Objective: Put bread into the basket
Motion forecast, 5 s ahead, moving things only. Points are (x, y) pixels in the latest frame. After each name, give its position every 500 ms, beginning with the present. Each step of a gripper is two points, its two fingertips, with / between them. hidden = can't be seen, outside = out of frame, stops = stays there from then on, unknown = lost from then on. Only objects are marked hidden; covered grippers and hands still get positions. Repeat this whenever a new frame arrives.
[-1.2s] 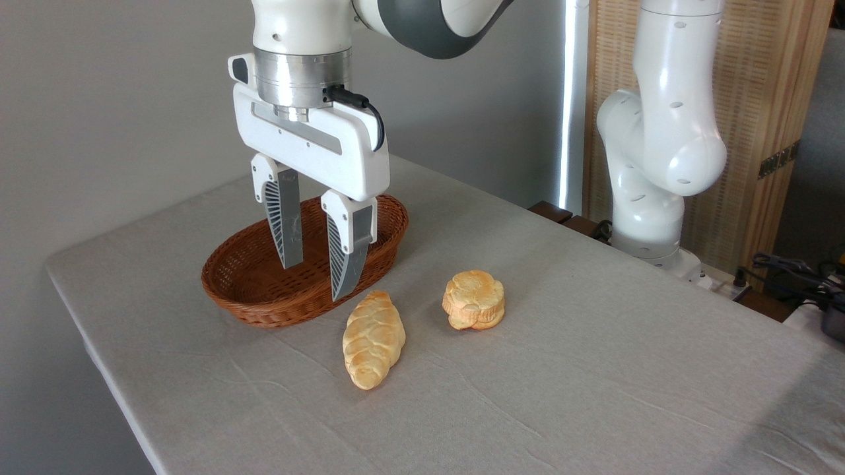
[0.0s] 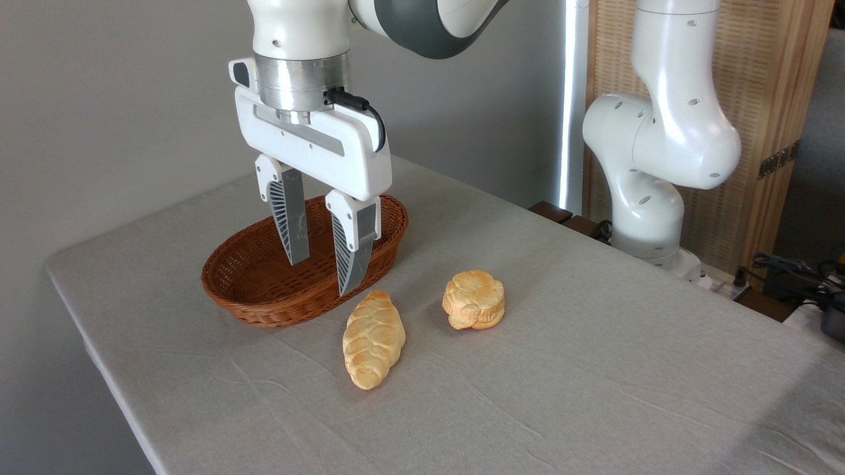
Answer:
round bread roll: (474, 300) (474, 300) (474, 300) (474, 300) (474, 300) (478, 301) (486, 300) (479, 298) (473, 296) (423, 267) (363, 236)
robot gripper: (297, 264)/(345, 296) (307, 259)/(352, 293) (317, 254)/(359, 290) (347, 263)/(388, 300) (387, 275)/(428, 311) (438, 283)/(477, 316) (453, 292)/(489, 324) (453, 295)/(479, 319) (453, 298)/(469, 315) (403, 268)/(420, 284) (342, 235)/(361, 253)

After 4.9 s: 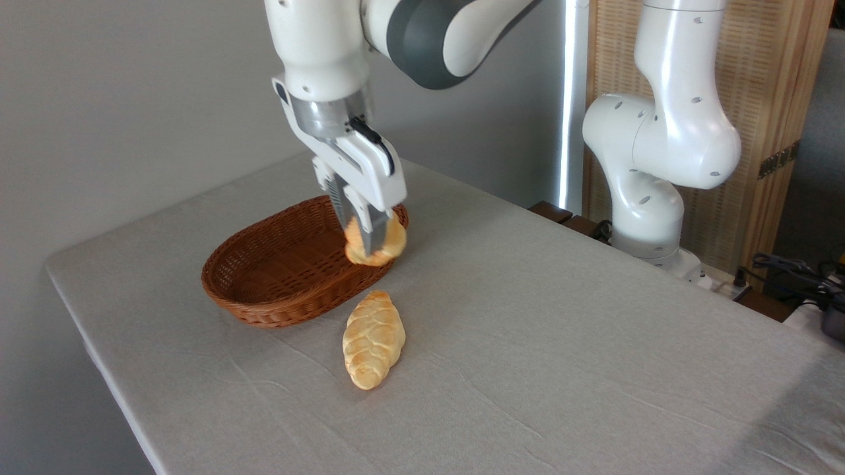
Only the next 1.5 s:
round bread roll: (375, 237) (317, 230) (288, 257) (300, 263)
robot gripper: (354, 237)/(372, 255) (293, 227)/(316, 245) (284, 223)/(321, 253) (294, 255)/(335, 287)

